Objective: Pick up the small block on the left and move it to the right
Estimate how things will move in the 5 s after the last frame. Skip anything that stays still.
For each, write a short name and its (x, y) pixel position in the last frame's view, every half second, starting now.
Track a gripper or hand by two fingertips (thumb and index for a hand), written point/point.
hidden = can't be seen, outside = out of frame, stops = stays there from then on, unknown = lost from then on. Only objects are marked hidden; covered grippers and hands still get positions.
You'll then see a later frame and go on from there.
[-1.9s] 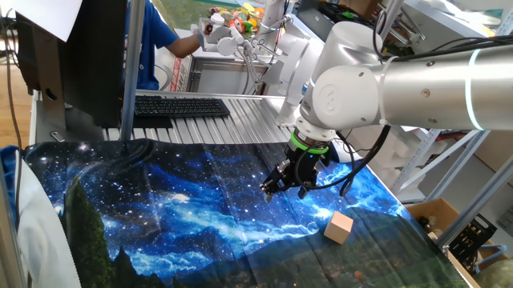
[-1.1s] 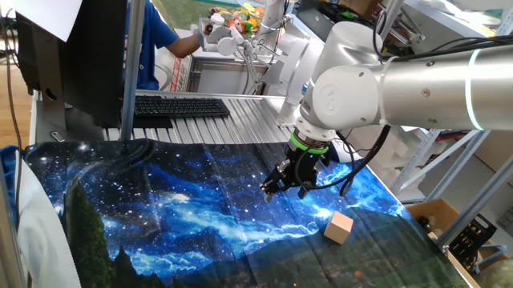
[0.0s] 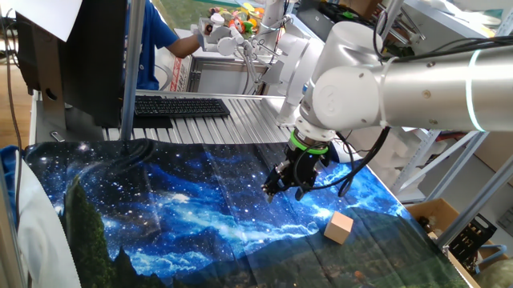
human hand on the right: (207, 28)/(212, 26) (207, 28)/(212, 26) (207, 28)/(212, 26) (207, 28)/(212, 26) (207, 28)/(212, 26) (207, 28)/(212, 26) (207, 28)/(212, 26) (209, 27)/(214, 25) (215, 25)/(220, 23) (218, 24)/(225, 22) (219, 24)/(226, 22)
gripper: (263, 205)/(295, 203) (270, 207)/(286, 207) (278, 207)/(278, 207) (278, 207)/(278, 207) (278, 207)/(278, 207) (278, 207)/(278, 207) (278, 207)/(278, 207) (278, 206)/(278, 206) (303, 202)/(303, 202) (322, 181)/(322, 181) (321, 181)/(321, 181)

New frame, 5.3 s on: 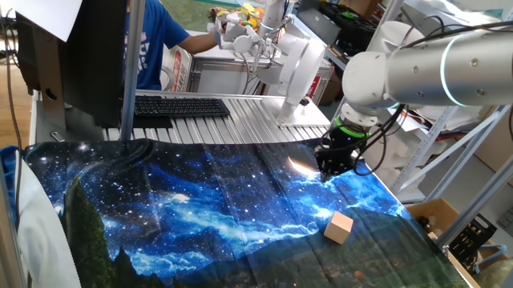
human hand on the right: (220, 24)/(226, 22) (220, 23)/(226, 22) (201, 18)/(208, 15) (192, 22)/(199, 17) (190, 23)/(196, 18) (189, 23)/(196, 17) (190, 22)/(197, 17) (199, 20)/(206, 17) (201, 20)/(208, 18) stops
gripper: (320, 181)/(320, 181) (320, 181)/(320, 181) (320, 182)/(320, 182) (320, 181)/(320, 181) (320, 181)/(320, 181) (321, 181)/(321, 181) (321, 180)/(321, 180) (330, 181)/(330, 181) (348, 192)/(348, 192) stops

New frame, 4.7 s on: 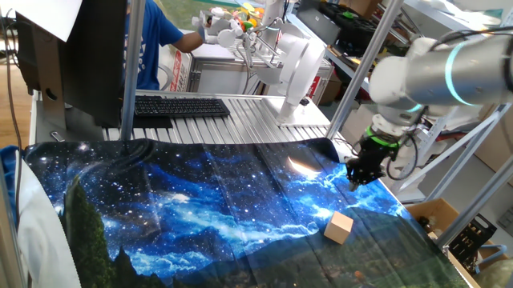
human hand on the right: (203, 21)/(210, 19) (203, 22)/(210, 20) (203, 23)/(210, 21) (202, 24)/(210, 22) (202, 24)/(209, 22) (200, 30)/(207, 28) (199, 34)/(206, 33) (199, 33)/(207, 32) (200, 33)/(207, 31) (201, 26)/(208, 24) (209, 12)/(216, 10)
gripper: (347, 190)/(347, 190) (348, 193)/(348, 193) (347, 192)/(347, 192) (345, 192)/(346, 192) (339, 191)/(352, 196) (331, 188)/(357, 200) (325, 193)/(353, 207) stops

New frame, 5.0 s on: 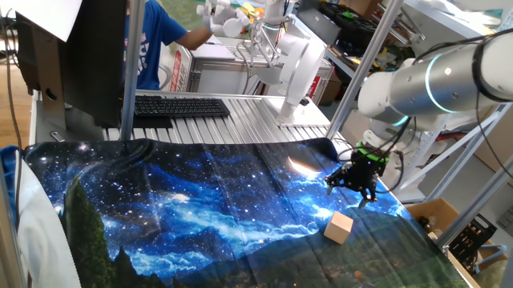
human hand on the right: (209, 12)/(216, 10) (208, 15)/(214, 12) (208, 20)/(215, 17) (209, 22)/(215, 19) (209, 24)/(215, 22) stops
gripper: (326, 193)/(354, 206) (324, 194)/(353, 207) (324, 204)/(352, 217) (326, 206)/(355, 220) (324, 210)/(352, 225) (322, 210)/(350, 226) (321, 211)/(349, 226) (320, 211)/(347, 227) (323, 214)/(345, 226) (325, 217)/(341, 225) (325, 215)/(341, 223)

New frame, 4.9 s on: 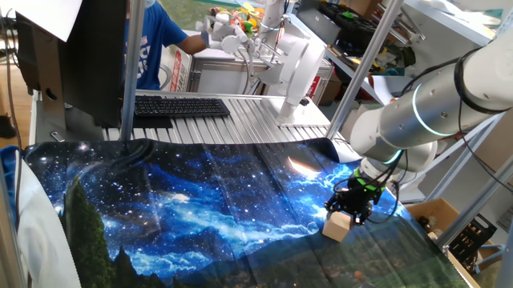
small wooden block: (337, 226) (340, 220) (344, 215) (347, 209) (351, 202) (352, 200) (351, 200) (350, 202) (349, 203) (340, 204) (322, 205)
human hand on the right: (208, 26)/(213, 24) (208, 21)/(214, 18) (209, 15)/(214, 12) (210, 11)/(216, 8) (212, 7)/(217, 4) (212, 6)/(218, 2) (212, 7)/(218, 4) (218, 14)/(225, 11) (223, 20)/(231, 18) (216, 19)/(224, 16) (202, 18)/(209, 15)
gripper: (325, 216)/(341, 224) (328, 210)/(344, 218) (331, 207)/(349, 214) (336, 201)/(354, 207) (340, 195)/(358, 201) (339, 197)/(358, 203) (337, 196)/(355, 201) (337, 197)/(354, 201) (337, 198)/(354, 199) (328, 203)/(345, 204) (307, 201)/(325, 204)

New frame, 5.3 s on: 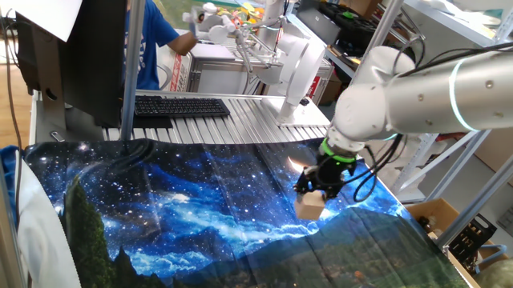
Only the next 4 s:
small wooden block: (309, 206) (300, 205) (296, 207) (291, 216) (289, 222) stops
human hand on the left: outside outside outside outside outside outside outside (175, 78)/(179, 84) (196, 91)/(205, 99)
gripper: (296, 202)/(314, 205) (284, 202)/(303, 207) (284, 201)/(303, 207) (283, 199)/(304, 207) (280, 193)/(310, 207) (282, 195)/(307, 208) (282, 194)/(306, 207) stops

